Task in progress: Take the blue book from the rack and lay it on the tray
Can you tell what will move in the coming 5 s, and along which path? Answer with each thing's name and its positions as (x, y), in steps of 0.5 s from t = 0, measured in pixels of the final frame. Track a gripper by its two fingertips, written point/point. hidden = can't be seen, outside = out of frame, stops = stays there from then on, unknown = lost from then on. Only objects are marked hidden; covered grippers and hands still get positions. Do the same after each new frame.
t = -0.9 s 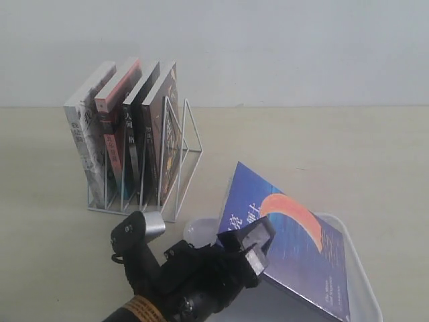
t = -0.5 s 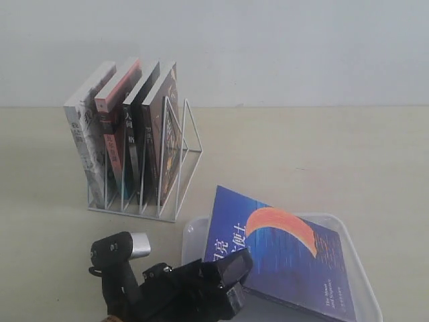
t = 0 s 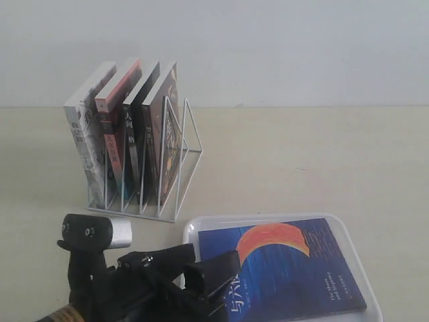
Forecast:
black robot gripper: (237, 258)/(192, 251) (172, 272)/(152, 263) (133, 280)/(128, 270) outside outside outside outside outside outside outside outside

